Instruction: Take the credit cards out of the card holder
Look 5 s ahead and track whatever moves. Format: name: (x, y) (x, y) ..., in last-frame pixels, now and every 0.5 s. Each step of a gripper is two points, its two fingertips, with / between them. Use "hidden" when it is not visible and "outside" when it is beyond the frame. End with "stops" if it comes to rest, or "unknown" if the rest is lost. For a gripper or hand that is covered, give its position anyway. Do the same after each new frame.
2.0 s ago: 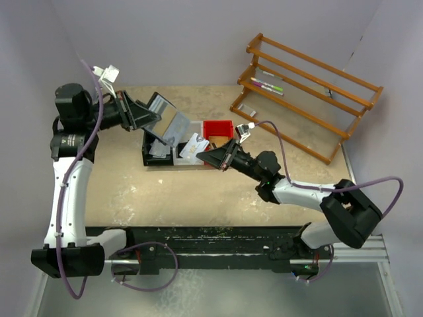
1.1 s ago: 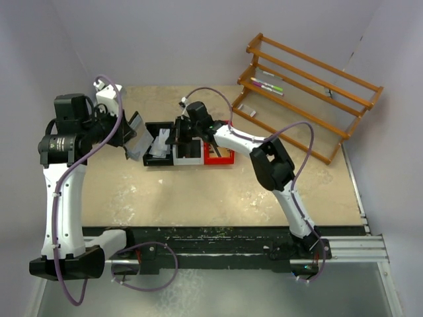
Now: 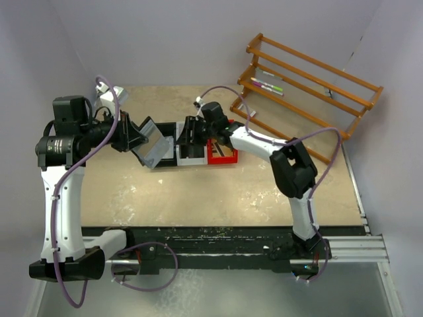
black card holder with clear sleeves: (150, 143) (164, 155) (168, 164) (169, 165) (166, 153) (167, 158) (166, 160) (166, 151) (167, 141) (170, 137) (172, 133)
silver credit card: hidden (172, 166) (176, 178) (176, 178) (168, 171) (167, 174) (165, 176) (164, 166) (163, 156) (163, 150) (163, 144)
robot's left gripper: (147, 138)/(147, 138) (160, 147)/(161, 148) (163, 158)/(163, 158) (163, 155)/(164, 163) (165, 156)/(166, 159) (166, 158)/(166, 158) (166, 161)/(166, 161) (165, 153)/(166, 157) (167, 153)/(167, 157) (167, 154)/(167, 155) (167, 151)/(167, 151)
robot's right gripper: (177, 143)/(186, 144) (179, 141)/(184, 126) (166, 170)/(166, 161) (168, 165)/(168, 164) (169, 149)/(169, 149) (173, 150)/(172, 144) (174, 153)/(174, 149) (172, 150)/(172, 149) (178, 136)/(178, 136) (186, 130)/(186, 130) (185, 135)/(185, 134)

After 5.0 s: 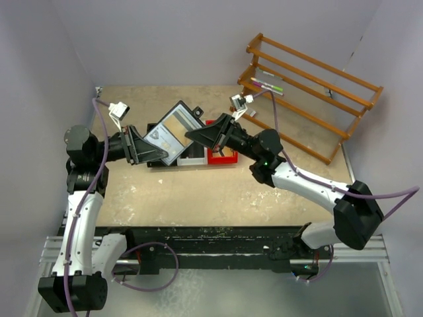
black card holder with clear sleeves: (172, 133) (171, 134) (175, 139) (177, 139) (176, 138) (172, 142) (172, 150) (175, 151) (176, 151) (178, 152) (178, 160)
silver credit card: (163, 144) (163, 143) (165, 145) (164, 143) (164, 142) (159, 145) (160, 152) (163, 152) (164, 151) (167, 150) (172, 152)
robot's right gripper: (185, 134)/(185, 133) (179, 138)/(180, 135) (184, 145)/(184, 145) (181, 145)/(181, 145) (196, 140)/(197, 141) (205, 119)/(210, 116) (168, 152)/(174, 150) (170, 153)/(175, 151) (170, 154)/(173, 152) (172, 156)/(173, 155) (175, 168)/(177, 165)

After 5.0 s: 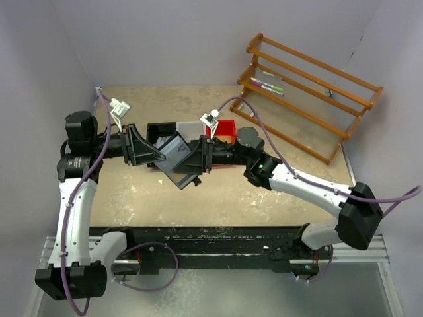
black card holder with clear sleeves: (178, 160) (179, 157) (182, 160) (180, 163) (179, 165) (178, 166) (174, 158) (172, 143) stops
silver credit card: (172, 153) (171, 149) (172, 150) (169, 154) (167, 157) (166, 159) (164, 152) (163, 138) stops
robot's left gripper: (165, 154)/(165, 155) (165, 150)/(166, 151) (165, 149)/(166, 150) (165, 151)/(166, 152) (167, 159)/(166, 161) (168, 165)/(167, 165) (166, 157)/(167, 158) (165, 142)/(167, 141) stops
robot's right gripper: (174, 168)/(176, 166) (181, 153)/(188, 149) (184, 145)/(191, 136) (180, 154)/(180, 153) (173, 156)/(173, 154) (170, 161)/(169, 159) (185, 132)/(193, 126) (183, 151)/(187, 149) (174, 150)/(177, 150) (170, 150)/(171, 150) (170, 152)/(170, 152)

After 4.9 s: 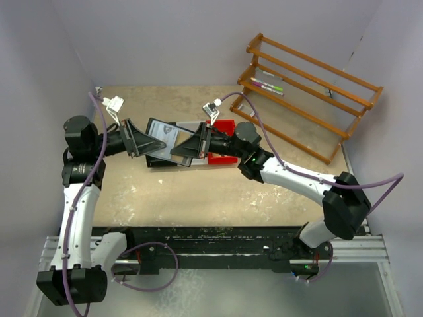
black card holder with clear sleeves: (171, 142) (170, 145) (172, 150) (171, 148) (173, 150) (170, 140) (157, 133) (155, 142) (160, 150) (164, 154) (167, 157)
silver credit card: (163, 139) (164, 141) (168, 146) (170, 147) (172, 150) (185, 156) (186, 142) hidden hidden hidden hidden
robot's left gripper: (165, 143)/(166, 143) (165, 145)/(166, 145) (167, 149)/(167, 149) (167, 148)/(167, 148) (167, 149)/(167, 149) (167, 145)/(167, 145) (148, 127)/(152, 128) (145, 142)/(150, 144) (154, 149)/(157, 151) (156, 151)/(159, 154) (158, 154)/(161, 156)
robot's right gripper: (170, 152)/(170, 152) (170, 154)/(170, 154) (175, 158)/(175, 158) (177, 160)/(177, 159) (175, 155)/(175, 155) (184, 162)/(184, 162) (195, 150)/(195, 150) (171, 139)/(171, 139) (163, 150)/(163, 150) (163, 141)/(171, 142) (182, 133)/(191, 128)

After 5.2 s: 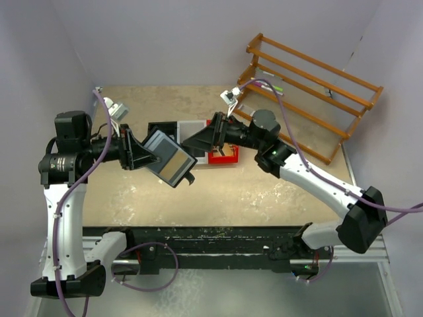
black card holder with clear sleeves: (169, 158) (168, 157) (170, 160) (173, 166) (169, 163) (164, 164) (164, 165) (162, 165) (162, 164) (164, 164) (165, 164)
robot's left gripper: (159, 154)/(161, 157) (160, 153)/(162, 155) (159, 151)/(163, 157) (160, 152)/(164, 158) (158, 155)/(164, 166) (151, 155)/(160, 168) (148, 154)/(156, 163) (144, 147)/(151, 155) (156, 152)/(160, 158) (161, 155)/(162, 157) (156, 151)/(158, 153)
robot's right gripper: (183, 142)/(189, 139) (171, 161)/(172, 158) (172, 159)/(172, 159) (174, 163)/(174, 163) (170, 157)/(171, 157) (162, 159)/(162, 159) (161, 158)/(161, 158) (163, 162)/(163, 162) (163, 169)/(163, 168) (169, 166)/(172, 162) (189, 152)/(195, 146)

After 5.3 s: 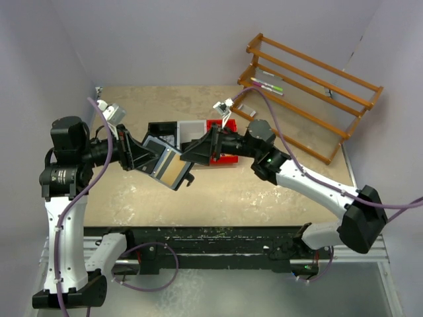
black card holder with clear sleeves: (165, 163) (166, 164) (174, 164) (176, 166) (176, 166) (173, 161) (170, 153) stops
robot's left gripper: (157, 151)/(159, 153) (158, 152)/(162, 155) (165, 161)/(167, 164) (166, 165)/(166, 166) (166, 165)/(166, 166) (165, 157)/(166, 157) (163, 150)/(165, 150) (163, 148)/(165, 148) (163, 147)/(164, 147) (165, 150)/(167, 150) (166, 151)/(166, 151)
robot's right gripper: (180, 157)/(184, 151) (171, 167)/(171, 167) (182, 170)/(182, 169) (185, 170)/(185, 169) (186, 170)/(186, 167) (198, 143)/(203, 139) (175, 155)/(179, 154) (171, 152)/(173, 153) (167, 153)/(168, 154) (168, 157)/(168, 157) (171, 159)/(171, 159)

